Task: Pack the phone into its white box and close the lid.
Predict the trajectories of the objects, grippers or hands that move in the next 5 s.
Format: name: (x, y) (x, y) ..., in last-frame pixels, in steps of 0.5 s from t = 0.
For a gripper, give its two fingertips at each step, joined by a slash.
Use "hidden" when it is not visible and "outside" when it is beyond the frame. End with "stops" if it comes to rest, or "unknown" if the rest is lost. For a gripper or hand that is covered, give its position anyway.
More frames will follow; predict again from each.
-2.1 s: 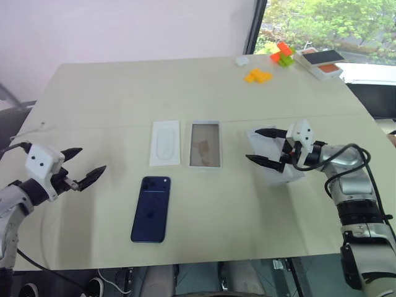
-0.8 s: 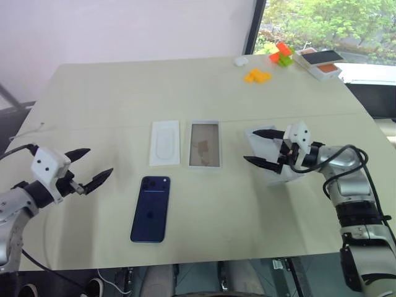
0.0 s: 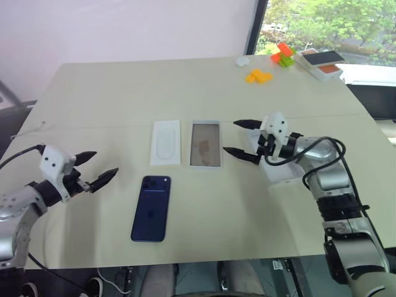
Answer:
left gripper: (119, 168)/(97, 152) (146, 147)/(125, 140) (164, 146)/(144, 145) (164, 143)/(147, 144) (158, 141)/(150, 145) (153, 141)/(152, 143) (153, 137)/(149, 139) (162, 143)/(150, 147) (166, 144)/(161, 147) (165, 137)/(156, 140) (164, 130)/(150, 134)
right gripper: (223, 148)/(233, 123) (220, 150)/(229, 123) (227, 156)/(235, 130) (222, 155)/(230, 130) (222, 152)/(230, 128) (220, 151)/(229, 125) (219, 150)/(228, 125) (218, 150)/(227, 125) (217, 150)/(226, 125) (219, 151)/(228, 126) (221, 153)/(229, 127)

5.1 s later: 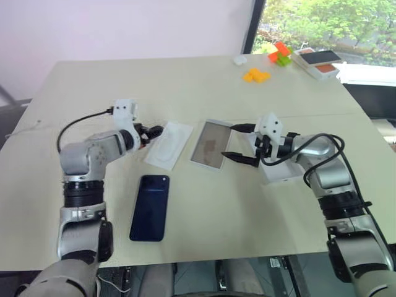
white insert tray: (169, 145) (169, 145) (172, 145) (172, 138) (179, 124) (202, 128) (216, 136) (215, 141) stops
left gripper: (163, 128)/(149, 132) (165, 137)/(153, 140) (167, 143)/(163, 144) (164, 135)/(163, 137) (170, 123)/(169, 124) (192, 126)/(191, 128) (207, 134)/(206, 136) (209, 138)/(204, 141) (212, 136)/(202, 140) (206, 131)/(195, 136) (181, 124)/(171, 130)
right gripper: (221, 153)/(230, 127) (221, 152)/(229, 127) (219, 151)/(229, 126) (219, 151)/(228, 126) (219, 152)/(228, 126) (230, 154)/(239, 129) (236, 154)/(246, 130) (234, 152)/(245, 128) (232, 151)/(243, 127) (228, 151)/(238, 127) (214, 146)/(225, 122)

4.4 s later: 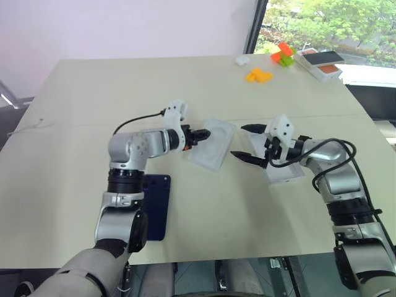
left gripper: (211, 132)/(200, 137) (186, 126)/(175, 131) (166, 120)/(156, 126) (164, 119)/(154, 126) (163, 120)/(152, 126) (162, 121)/(152, 127) (142, 140)/(132, 145) (124, 171)/(117, 174) (122, 201)/(116, 203) (135, 208)/(126, 209) (145, 208)/(131, 210)
right gripper: (230, 152)/(241, 127) (217, 147)/(228, 123) (206, 143)/(217, 122) (206, 141)/(210, 134) (205, 138)/(207, 135) (200, 132)/(204, 126) (198, 146)/(205, 130) (189, 161)/(189, 159) (183, 188)/(183, 187) (178, 197)/(178, 196) (167, 198)/(167, 197)

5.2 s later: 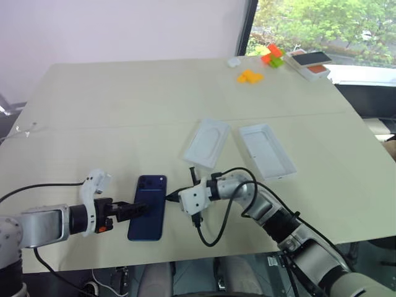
dark blue phone: (147, 207) (145, 207) (142, 207) (139, 208) (136, 210) (132, 212) (133, 213) (134, 212) (135, 210) (135, 209) (130, 200)
left gripper: (149, 207)/(132, 210) (148, 203)/(130, 209) (147, 200)/(128, 208) (147, 200)/(129, 208) (149, 201)/(130, 208) (150, 203)/(129, 209) (141, 206)/(131, 210) (137, 207)/(133, 210) (137, 207)/(135, 209) (137, 206)/(135, 209) (133, 197)/(131, 199)
right gripper: (165, 198)/(165, 197) (162, 198)/(162, 197) (160, 199)/(160, 197) (157, 200)/(157, 199) (154, 203)/(154, 201) (150, 204)/(150, 203) (151, 204)/(151, 203) (152, 204)/(152, 203) (153, 204)/(153, 202) (153, 203)/(153, 202) (172, 176)/(172, 174)

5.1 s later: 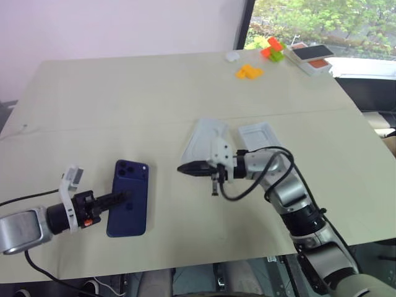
white insert tray: (205, 144) (204, 142) (203, 142) (203, 143) (201, 145) (196, 164) (189, 168) (186, 167) (188, 167) stops
white box base with brown interior: (205, 145) (204, 144) (203, 144) (203, 145) (201, 146) (196, 165) (189, 169) (186, 168) (188, 168) stops
dark blue phone: (129, 198) (131, 176) (133, 177) (135, 176) (136, 175) (136, 168) (135, 166) (135, 166) (140, 160) (168, 159) (180, 161)
left gripper: (132, 194)/(130, 197) (133, 173)/(131, 175) (135, 174)/(133, 176) (136, 173)/(135, 175) (138, 172)/(136, 174) (138, 165)/(136, 167) (137, 163)/(136, 166) (137, 163)/(136, 166) (142, 157)/(140, 160) (169, 157)/(167, 159) (181, 158)/(179, 161)
right gripper: (177, 170)/(177, 168) (181, 170)/(187, 143) (188, 176)/(196, 153) (192, 168)/(196, 159) (194, 170)/(197, 162) (196, 194)/(196, 184) (188, 198)/(188, 189) (183, 205)/(184, 185) (181, 179)/(184, 152) (196, 168)/(198, 143) (202, 173)/(204, 145)

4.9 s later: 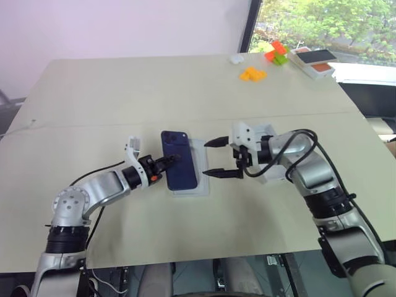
dark blue phone: (179, 160) (184, 165) (186, 165) (187, 166) (186, 166) stops
left gripper: (180, 157)/(178, 160) (185, 163)/(183, 165) (189, 161)/(183, 165) (192, 160)/(183, 165) (190, 161)/(176, 166) (182, 156)/(169, 162) (174, 150)/(162, 156) (155, 155)/(145, 160) (146, 158)/(136, 162) (147, 157)/(137, 161) (148, 160)/(137, 165)
right gripper: (202, 173)/(204, 145) (203, 173)/(205, 145) (203, 173)/(204, 145) (202, 173)/(204, 145) (199, 175)/(201, 146) (197, 174)/(199, 146) (195, 174)/(197, 145) (185, 162)/(186, 149) (181, 163)/(181, 161) (183, 159)/(184, 157) (192, 156)/(192, 153)

